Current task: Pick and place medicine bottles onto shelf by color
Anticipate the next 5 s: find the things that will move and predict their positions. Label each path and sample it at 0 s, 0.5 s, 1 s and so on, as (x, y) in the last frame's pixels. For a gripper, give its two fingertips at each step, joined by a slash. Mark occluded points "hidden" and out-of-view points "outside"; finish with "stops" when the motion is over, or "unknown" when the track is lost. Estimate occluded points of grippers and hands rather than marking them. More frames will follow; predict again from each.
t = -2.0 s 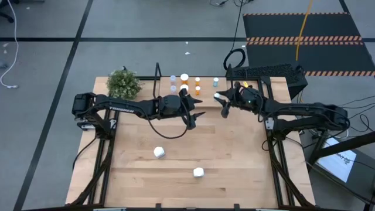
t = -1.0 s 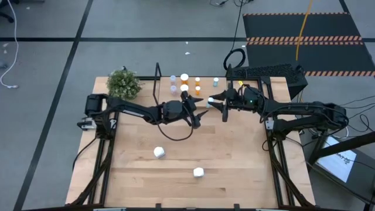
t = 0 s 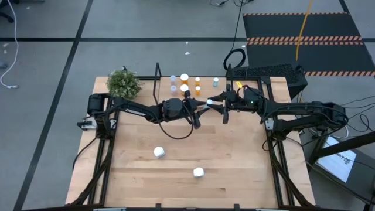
small blue bottle with white cap: (208, 104) (208, 104) (208, 105) (207, 108) (206, 110) (205, 111) (204, 112) (203, 111) (203, 110) (204, 110) (208, 107)
robot's left gripper: (207, 103)/(209, 108) (208, 104)/(209, 108) (207, 104)/(209, 108) (206, 108)/(207, 112) (205, 109)/(206, 113) (203, 109)/(204, 113) (203, 110)/(203, 114) (202, 109)/(203, 113) (202, 109)/(203, 113) (202, 109)/(203, 114) (198, 108)/(200, 120)
robot's right gripper: (207, 104)/(208, 99) (207, 105)/(208, 100) (209, 107)/(210, 100) (211, 111)/(213, 102) (211, 115)/(212, 107) (207, 116)/(208, 109) (206, 115)/(206, 110) (205, 114)/(206, 107) (205, 112)/(206, 107) (205, 112)/(206, 107) (208, 111)/(209, 106)

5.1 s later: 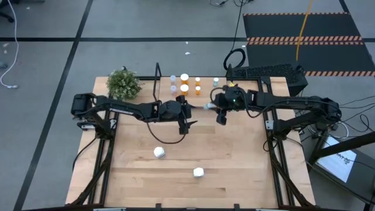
small blue bottle with white cap: (209, 106) (213, 88) (214, 89) (215, 90) stops
robot's right gripper: (209, 107)/(210, 103) (212, 92)/(213, 87) stops

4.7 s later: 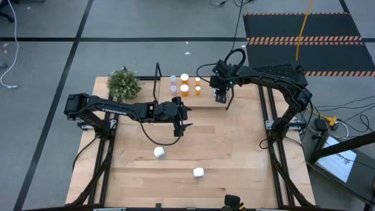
white square medicine bottle: (199, 173) (199, 173) (199, 173) (199, 173) (199, 173) (199, 173) (199, 173) (198, 171) (199, 164) stops
robot's left gripper: (191, 110)/(192, 123) (191, 110)/(192, 123) (194, 113)/(194, 126) (198, 126)/(197, 141) (189, 149)/(191, 165) (195, 163)/(197, 178) (195, 164)/(198, 181) (199, 165)/(200, 176) (200, 160)/(201, 167) (196, 158)/(199, 170) (199, 161)/(200, 167)
robot's right gripper: (215, 93)/(216, 88) (215, 92)/(215, 88) (218, 89)/(220, 84) (220, 110)/(221, 104) (218, 135)/(218, 129) (220, 145)/(219, 139) (217, 146)/(216, 139) (212, 147)/(211, 140) (209, 147)/(209, 140) (208, 149)/(208, 143) (209, 154)/(208, 148)

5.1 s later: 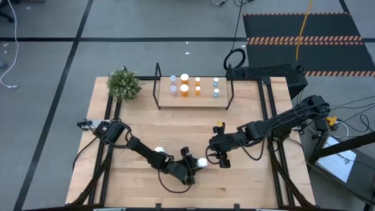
white square medicine bottle: (202, 163) (203, 164) (203, 161) (203, 160) (205, 155) (208, 127) (209, 95) (209, 74) (207, 74) (207, 75) (207, 79)
robot's left gripper: (200, 161)/(201, 167) (201, 161)/(202, 167) (202, 158)/(204, 165) (203, 157)/(204, 164) (202, 155)/(205, 164) (202, 146)/(206, 159) (195, 140)/(198, 150) stops
robot's right gripper: (208, 155)/(208, 149) (205, 163)/(203, 151) (204, 166)/(202, 155) (204, 162)/(202, 154) (206, 160)/(204, 153) (208, 135)/(207, 127) (208, 90)/(209, 82) (206, 76)/(206, 68) (205, 77)/(205, 70) (205, 78)/(205, 72) (206, 83)/(206, 77)

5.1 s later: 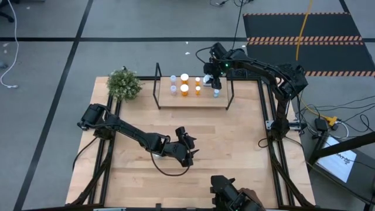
robot's left gripper: (196, 139)/(199, 149) (196, 139)/(199, 149) (196, 140)/(199, 150) (196, 140)/(198, 150) (196, 140)/(198, 150) (196, 140)/(198, 150) (196, 141)/(198, 151) (196, 141)/(198, 151) (196, 141)/(198, 151) (196, 142)/(198, 153) (184, 146)/(186, 157)
robot's right gripper: (206, 83)/(206, 77) (206, 84)/(206, 78) (206, 86)/(206, 79) (206, 85)/(205, 79) (206, 85)/(205, 79) (206, 85)/(205, 78) (205, 85)/(204, 78) (205, 85)/(204, 77) (204, 81)/(204, 72) (207, 81)/(208, 70) (216, 109)/(216, 98)

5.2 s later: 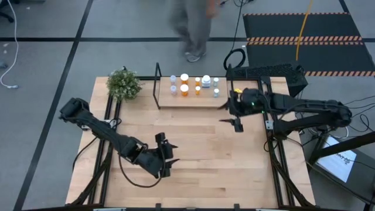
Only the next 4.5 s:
robot's left gripper: (179, 147)/(180, 158) (159, 145)/(162, 156) (154, 150)/(158, 161) (155, 150)/(160, 160) (154, 147)/(159, 157) (154, 147)/(158, 157) (156, 149)/(161, 158) (159, 148)/(162, 156) (160, 149)/(162, 155) (164, 148)/(166, 154)

